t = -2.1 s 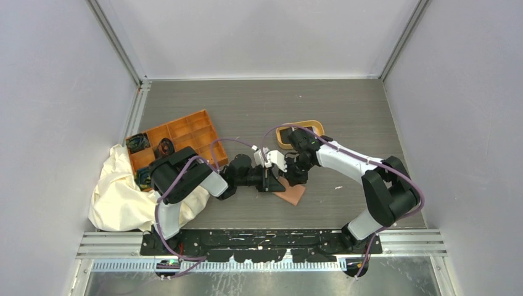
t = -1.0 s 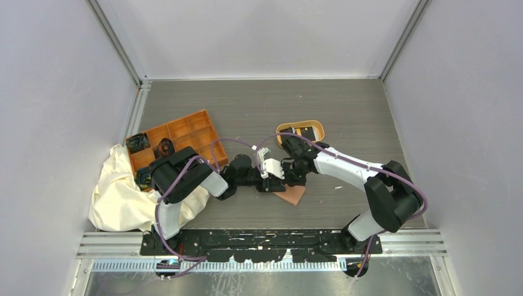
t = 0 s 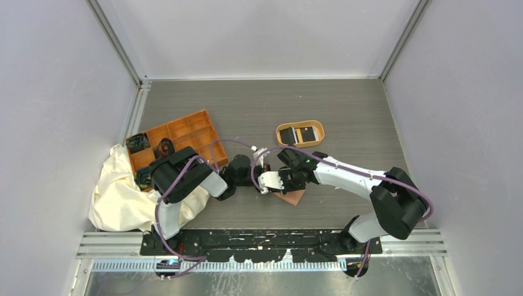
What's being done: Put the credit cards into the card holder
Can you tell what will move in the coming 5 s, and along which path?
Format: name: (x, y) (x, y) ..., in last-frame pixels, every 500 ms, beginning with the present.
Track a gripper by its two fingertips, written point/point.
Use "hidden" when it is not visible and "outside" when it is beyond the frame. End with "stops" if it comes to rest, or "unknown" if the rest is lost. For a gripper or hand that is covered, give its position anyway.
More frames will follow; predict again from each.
robot's left gripper: (284, 189)/(284, 189) (283, 188)/(283, 188) (284, 187)/(284, 187) (286, 185)/(287, 185) (288, 187)/(288, 187) (288, 187)/(289, 187) (287, 183)/(288, 183) (275, 190)/(277, 194) (278, 204)/(278, 211) (282, 200)/(283, 209) (286, 198)/(287, 208)
robot's right gripper: (290, 188)/(290, 187) (291, 188)/(291, 188) (291, 189)/(291, 188) (292, 192)/(291, 189) (292, 193)/(291, 189) (294, 199)/(293, 189) (295, 193)/(297, 182) (296, 181)/(300, 175) stops

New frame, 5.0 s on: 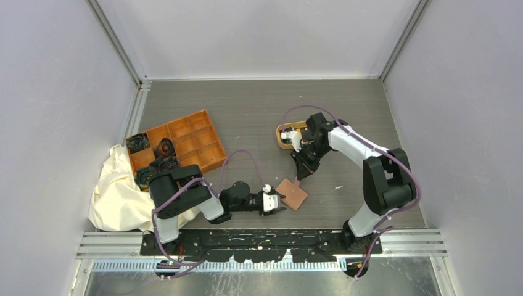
robot's left gripper: (286, 198)/(287, 208) (277, 185)/(281, 197) (275, 181)/(277, 182) (279, 189)/(280, 189) (283, 192)/(284, 192) stops
robot's right gripper: (299, 179)/(299, 179) (298, 178)/(298, 178) (296, 183)/(296, 183) (294, 186)/(294, 186) (293, 188)/(293, 188) stops

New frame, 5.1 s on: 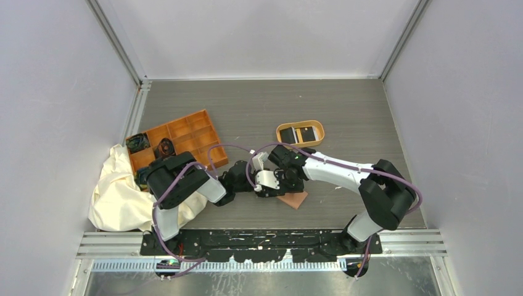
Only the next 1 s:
robot's left gripper: (284, 192)/(284, 192) (282, 190)/(283, 191) (256, 156)/(273, 167)
robot's right gripper: (293, 192)/(293, 192) (297, 192)/(298, 178) (318, 149)/(339, 133)

